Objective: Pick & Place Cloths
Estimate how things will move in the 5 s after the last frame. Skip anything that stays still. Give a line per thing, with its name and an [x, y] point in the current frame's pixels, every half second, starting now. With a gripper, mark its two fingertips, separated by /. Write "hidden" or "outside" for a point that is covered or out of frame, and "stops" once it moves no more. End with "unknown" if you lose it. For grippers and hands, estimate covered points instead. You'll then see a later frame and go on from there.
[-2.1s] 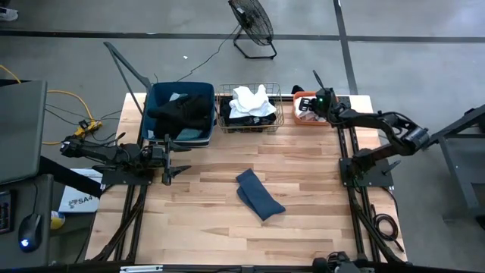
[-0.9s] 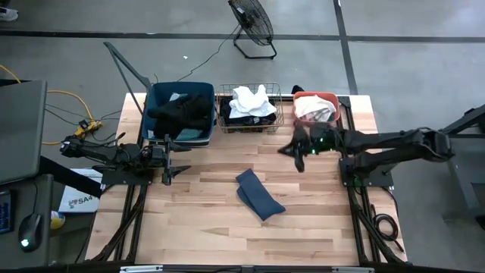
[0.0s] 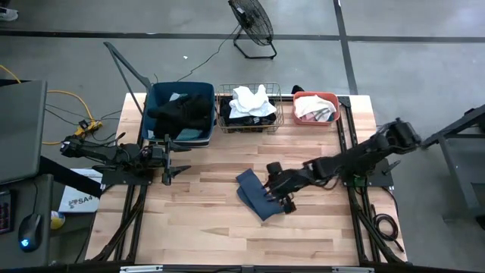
dark blue sock: [259, 195] [259, 195] [259, 195] [259, 195] [259, 194] [258, 193] [266, 177] [286, 135] hidden hidden [306, 106]
robot's right gripper: [267, 200]/[263, 189] [264, 213]/[258, 202] [264, 210]/[258, 199] [263, 207]/[257, 197] [266, 205]/[261, 196] [266, 201]/[266, 200] [272, 181]/[272, 181] [289, 134]/[289, 134] [309, 103]/[309, 103] [335, 90]/[335, 89] [324, 99]/[324, 99]

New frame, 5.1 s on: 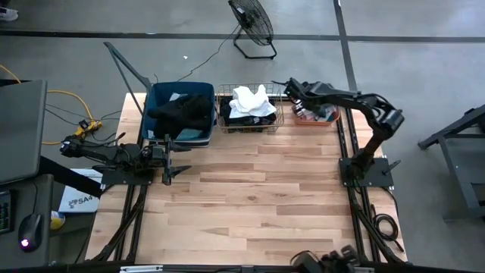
robot's right gripper: [318, 101]/[318, 101] [304, 104]/[305, 103] [298, 105]/[305, 102] [309, 96]/[312, 95] [310, 93]/[310, 93] [312, 106]/[312, 106] [305, 108]/[305, 108] [304, 109]/[304, 109] [305, 106]/[306, 106] [301, 103]/[307, 102] [288, 132]/[290, 127]

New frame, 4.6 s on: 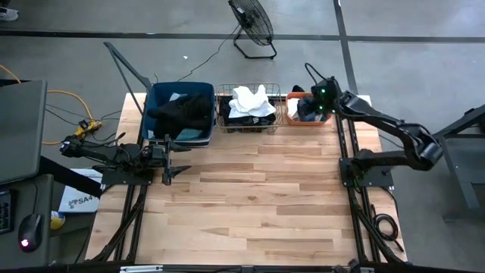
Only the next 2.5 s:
robot's right gripper: [299, 105]/[305, 104] [283, 140]/[284, 135] [286, 159]/[285, 153] [291, 163]/[290, 157] [297, 162]/[296, 157] [299, 161]/[299, 155]

